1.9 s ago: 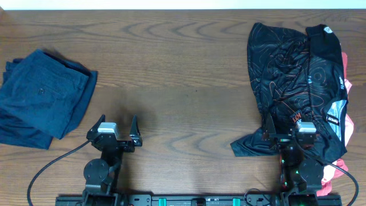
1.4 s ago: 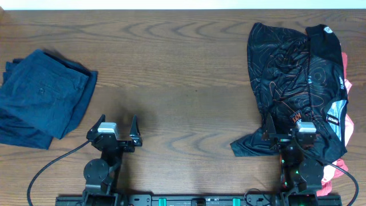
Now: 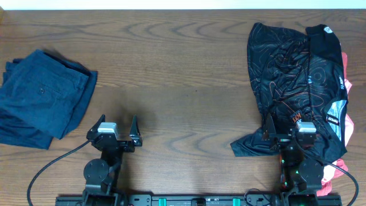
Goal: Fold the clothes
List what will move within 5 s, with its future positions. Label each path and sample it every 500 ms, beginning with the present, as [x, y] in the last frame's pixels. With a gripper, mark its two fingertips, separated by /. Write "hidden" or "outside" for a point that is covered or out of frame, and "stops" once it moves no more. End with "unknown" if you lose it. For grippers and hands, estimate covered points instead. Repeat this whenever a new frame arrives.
black patterned jersey: [299, 90] [299, 90] [299, 90] [299, 90] [299, 90] [299, 90] [299, 90] [298, 88] [293, 71] [249, 72] [239, 76]
light pink garment: [321, 116] [321, 116] [321, 116] [321, 116] [321, 116] [321, 116] [321, 116] [321, 115] [320, 114] [316, 106] [316, 107]
robot's left gripper: [105, 116]/[135, 117] [104, 117]/[133, 116] [103, 117]/[133, 116] [104, 118]/[133, 117] [105, 119]/[135, 118] [123, 123]/[150, 124] [123, 123]/[150, 124] [123, 123]/[150, 124] [123, 120]/[150, 121] [123, 115]/[150, 116] [127, 109]/[152, 105]
robot's right gripper: [269, 114]/[301, 115] [269, 114]/[301, 115] [269, 114]/[300, 115] [267, 116]/[297, 117] [265, 123]/[295, 125] [253, 137]/[280, 141] [242, 143]/[266, 144] [251, 140]/[251, 140] [226, 89]/[226, 89] [161, 93]/[167, 89] [204, 91]/[230, 85]

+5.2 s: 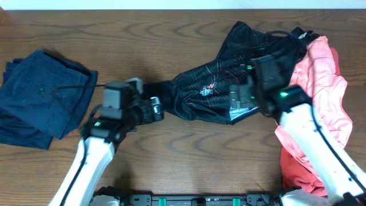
black patterned jersey: [234, 78] [234, 78] [228, 68] [224, 64] [223, 64] [216, 61] [196, 58] [181, 62] stops
light pink garment: [316, 108] [316, 108] [314, 109] [312, 109] [312, 109] [310, 109] [303, 109] [297, 109] stops
robot's left gripper: [142, 110]/[166, 105] [177, 109]/[189, 107] [131, 69]/[131, 69] [129, 81]/[145, 71] [177, 89]/[194, 85] [164, 90]/[165, 89] [95, 64]/[97, 63] [124, 67]/[131, 63] [184, 69]/[197, 68] [190, 74]/[202, 68] [192, 74]/[201, 67]
robot's right gripper: [235, 94]/[264, 91] [261, 101]/[292, 104] [266, 103]/[297, 108] [268, 103]/[299, 108] [269, 106]/[300, 111] [269, 107]/[300, 112] [269, 106]/[300, 111] [268, 107]/[297, 112] [263, 109]/[292, 113] stops

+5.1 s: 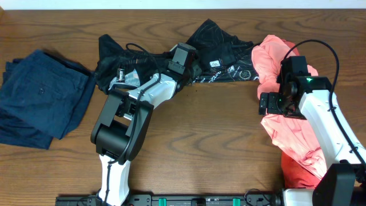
black patterned jersey: [181, 62] [181, 62] [181, 62] [176, 72] [173, 78] [173, 78] [179, 77] [185, 78] [181, 83] [177, 86] [179, 86]
light pink garment: [297, 109] [297, 109] [297, 109] [297, 109] [297, 109] [297, 109] [307, 111] [326, 116] [339, 120] stops
coral red garment: [310, 161] [310, 161] [310, 161] [310, 161] [310, 161] [310, 161] [312, 164] [317, 170] [320, 174] stops
robot's left gripper: [192, 70]/[198, 65] [193, 73]/[199, 68] [194, 68]/[195, 68] [153, 120]/[153, 120] [134, 119]/[135, 118] [161, 128]/[174, 121] [172, 122]/[185, 115] [157, 113]/[157, 113] [122, 118]/[123, 118] stops
robot's right gripper: [263, 109]/[292, 113] [263, 110]/[292, 114] [263, 110]/[292, 114] [266, 110]/[288, 112] [256, 103]/[276, 105] [249, 91]/[266, 91] [268, 86]/[287, 89] [322, 106]/[342, 120] [307, 93]/[325, 108] [262, 96]/[282, 107] [271, 100]/[272, 100]

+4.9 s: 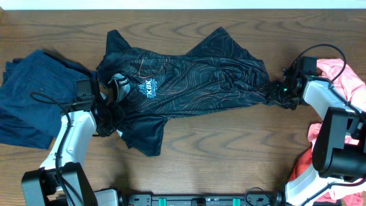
black patterned jersey: [177, 86] [184, 86] [184, 87] [184, 88] [184, 88] [184, 88] [184, 88] [191, 74] [192, 84] [205, 72] [198, 11]
robot's left gripper: [122, 121]/[123, 121] [119, 114]/[120, 113] [115, 105]/[115, 105] [117, 107]/[117, 106] [119, 109]/[119, 108] [119, 108]/[119, 108] [123, 104]/[123, 104] [105, 69]/[105, 69] [82, 60]/[83, 60] [111, 7]/[111, 7] outside
robot's right gripper: [267, 97]/[272, 100] [291, 93]/[292, 94] [290, 105]/[300, 110] [263, 112]/[275, 118] [256, 105]/[268, 113] [258, 105]/[263, 109] [266, 105]/[267, 106] [313, 75]/[313, 75] outside [333, 16]/[333, 16] outside

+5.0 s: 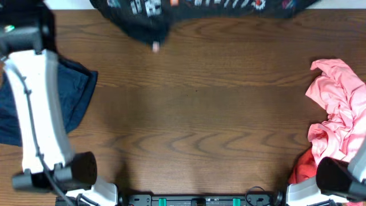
black patterned jersey: [197, 7] [213, 41] [209, 86] [208, 80] [207, 75] [207, 73] [207, 73] [207, 76] [208, 83] stops
robot's left gripper: outside [123, 49]/[123, 49] [137, 133]/[137, 132] [132, 128]/[133, 128] [127, 87]/[127, 87] [122, 86]/[131, 81] [118, 103]/[129, 97] [123, 113]/[125, 111] [121, 122]/[130, 117] [146, 122]/[157, 120] [160, 130]/[161, 130]
robot's right gripper: outside [342, 55]/[342, 55] [311, 123]/[311, 123] [316, 113]/[316, 113] [302, 89]/[302, 89] [297, 76]/[309, 82] [293, 100]/[305, 106] [291, 114]/[298, 117] [295, 125]/[307, 131] stops

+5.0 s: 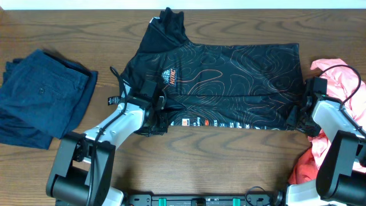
black patterned jersey: [208, 84] [208, 84] [208, 84] [208, 84] [208, 89] [207, 94] [207, 97] stops
robot's left gripper: [160, 130]/[161, 130] [154, 81]/[165, 81] [125, 99]/[138, 96] [121, 118]/[133, 114] [119, 135]/[129, 131] [113, 107]/[132, 100] [127, 48]/[147, 45] [141, 46]/[158, 44] [157, 49]/[158, 48] [150, 39]/[151, 39] [151, 47]/[151, 47]
robot's right gripper: [294, 125]/[307, 131] [294, 125]/[307, 131] [291, 119]/[305, 125] [286, 122]/[298, 127] [294, 140]/[307, 146] [293, 119]/[311, 129] [286, 99]/[306, 107] [285, 99]/[305, 107] [285, 97]/[305, 104] [279, 64]/[298, 69] [279, 58]/[297, 66]

